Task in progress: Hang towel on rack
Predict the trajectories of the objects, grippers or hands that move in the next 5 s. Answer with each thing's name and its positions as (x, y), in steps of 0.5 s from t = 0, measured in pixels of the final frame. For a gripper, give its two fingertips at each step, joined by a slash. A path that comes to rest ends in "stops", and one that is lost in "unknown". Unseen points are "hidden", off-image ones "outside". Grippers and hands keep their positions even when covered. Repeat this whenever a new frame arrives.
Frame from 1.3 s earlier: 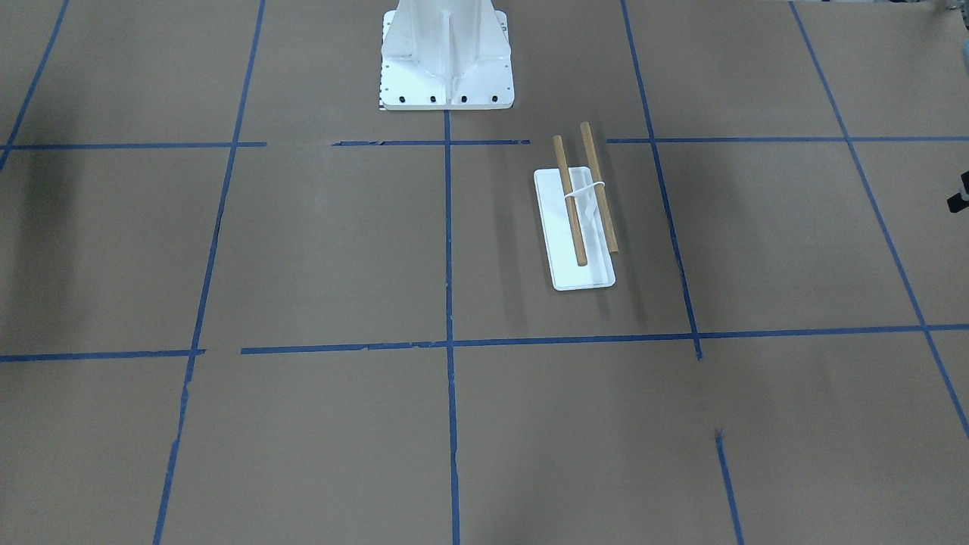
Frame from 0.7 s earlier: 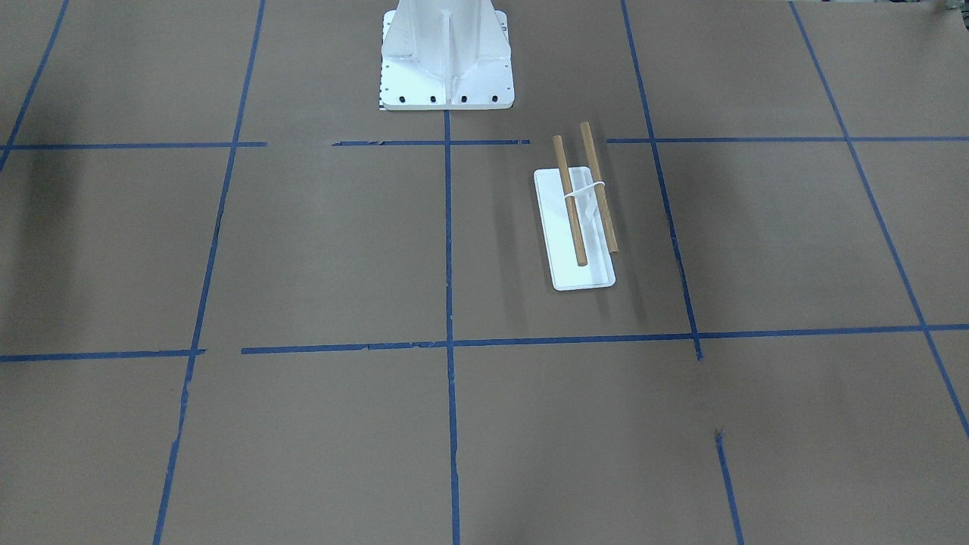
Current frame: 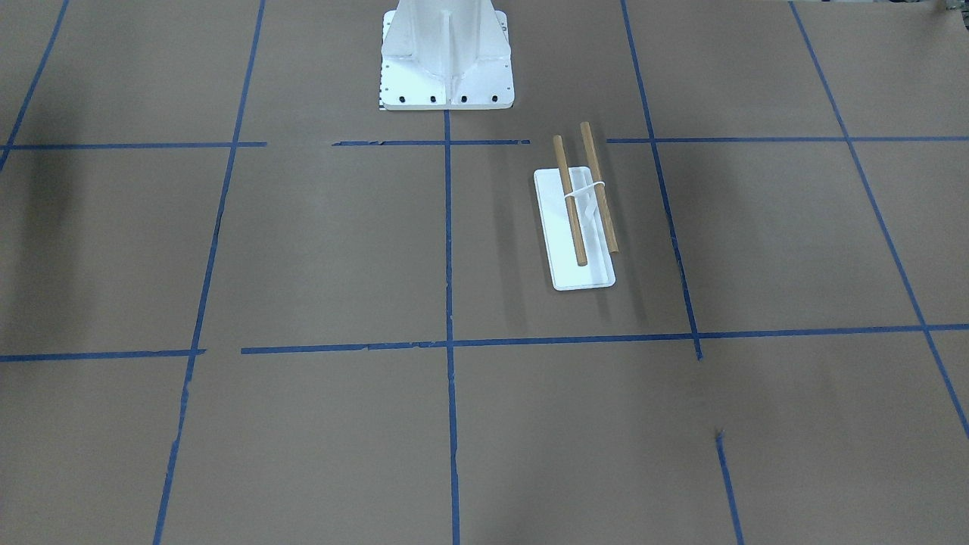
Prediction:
purple towel: hidden hidden hidden hidden hidden hidden hidden (356, 203) (405, 195) (453, 187) (497, 180)
robot's left gripper: outside outside/(964, 194) outside/(964, 194) outside/(965, 197) outside/(965, 197) outside/(965, 199) outside/(963, 217) (862, 240)/(813, 228) (662, 179)/(626, 177) (561, 151)/(528, 157) (537, 130)/(507, 149)
robot's right gripper: outside outside outside outside outside outside (125, 180)/(125, 180) (343, 127)/(343, 127) (455, 104)/(454, 104) (490, 96)/(489, 95) (502, 106)/(501, 106)

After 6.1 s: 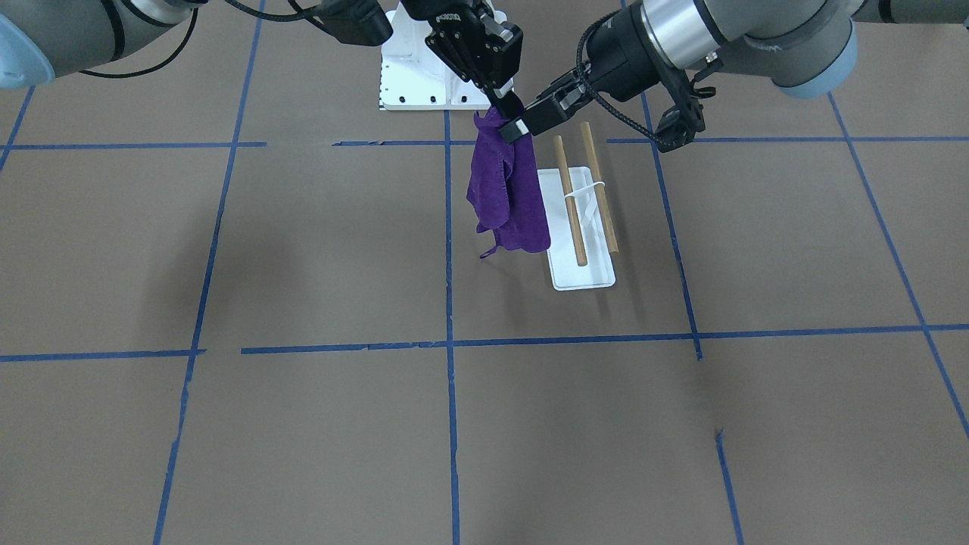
purple towel: (507, 188) (513, 187) (519, 186) (539, 184) (564, 180) (577, 183) (588, 187) (578, 195) stops
robot's left gripper: (512, 126)/(501, 137) (507, 127)/(506, 128) (522, 130)/(521, 130) (557, 124)/(556, 124) (599, 133)/(598, 132) (653, 155)/(652, 154) (666, 172)/(659, 170) (705, 198)/(671, 191) (824, 242)/(782, 224) outside/(950, 249) outside
robot's right gripper: (511, 112)/(511, 112) (510, 113)/(508, 113) (449, 88)/(413, 87) (367, 103)/(322, 100) (362, 119)/(317, 112) (362, 127)/(317, 119) (358, 130)/(313, 121) (292, 165)/(249, 152) (144, 207)/(92, 193) outside outside

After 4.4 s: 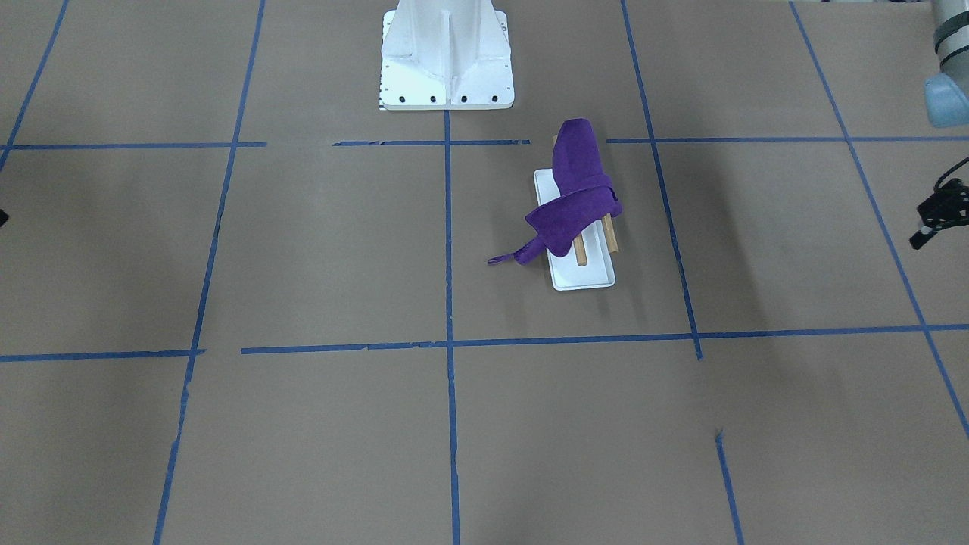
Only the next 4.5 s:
robot's left gripper: outside/(913, 247) outside outside outside outside outside outside outside/(965, 206) outside/(959, 205) outside/(952, 205)

